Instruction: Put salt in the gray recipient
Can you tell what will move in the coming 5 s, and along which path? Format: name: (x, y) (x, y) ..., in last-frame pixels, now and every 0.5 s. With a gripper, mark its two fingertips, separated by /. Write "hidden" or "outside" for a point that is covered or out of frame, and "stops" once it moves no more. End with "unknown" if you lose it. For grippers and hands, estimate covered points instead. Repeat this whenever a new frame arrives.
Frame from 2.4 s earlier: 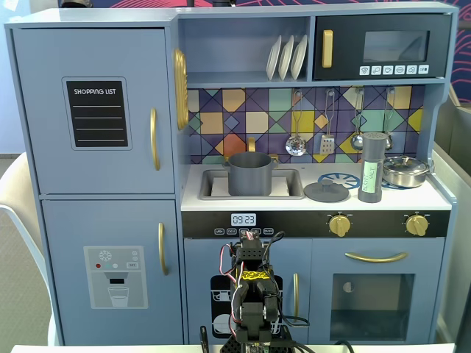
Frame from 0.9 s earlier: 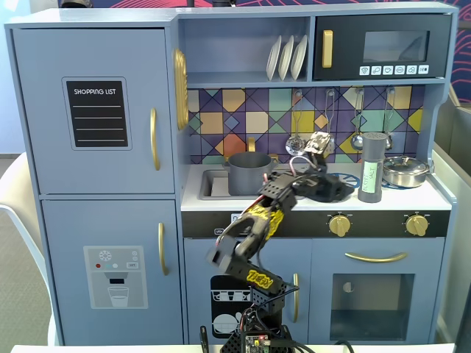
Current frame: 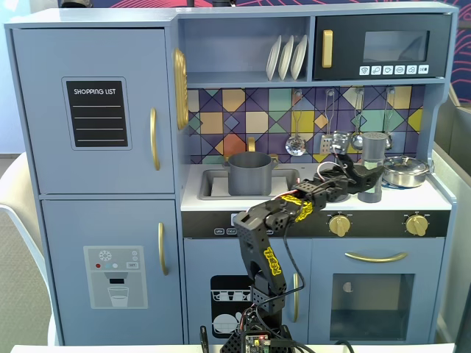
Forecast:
gray salt shaker with green label: (372, 168) (372, 167) (364, 157) (316, 130) (256, 123) (223, 120) (232, 124) (236, 128) (239, 132) (237, 131) (243, 129)
black robot gripper: (384, 168)/(358, 166) (393, 163)/(368, 162) (380, 153)/(357, 151) (332, 130)/(310, 126) (269, 117)/(254, 128) (234, 111)/(222, 131) (241, 118)/(227, 135) (245, 122)/(229, 138) (248, 125)/(232, 141) (248, 123)/(231, 140) (252, 119)/(240, 139)

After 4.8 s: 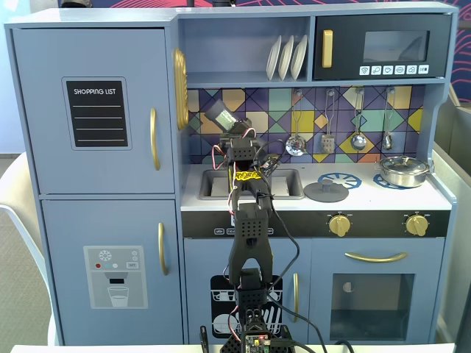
gray salt shaker with green label: (235, 129) (254, 129) (339, 119) (352, 136) (362, 147) (372, 158) (373, 163) (372, 167) stops
black robot gripper: (248, 121)/(230, 138) (258, 115)/(255, 140) (354, 121)/(330, 114) (369, 132)/(344, 130) (379, 143)/(355, 141) (389, 154)/(365, 152) (389, 158)/(366, 157) (389, 161)/(366, 160) (390, 168)/(365, 164) (390, 166)/(363, 164) (366, 173)/(343, 172)

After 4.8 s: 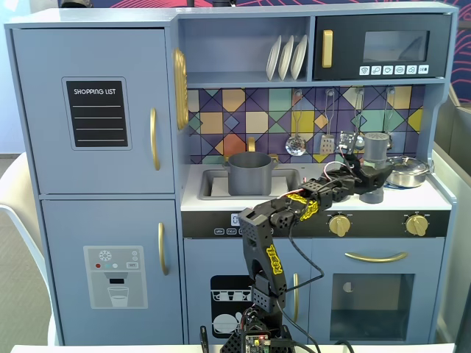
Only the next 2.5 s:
black robot gripper: (393, 167)/(365, 165) (314, 186)/(298, 184) (274, 212)/(265, 210) (255, 241)/(251, 241) (252, 246)/(249, 246) (252, 247)/(249, 247)

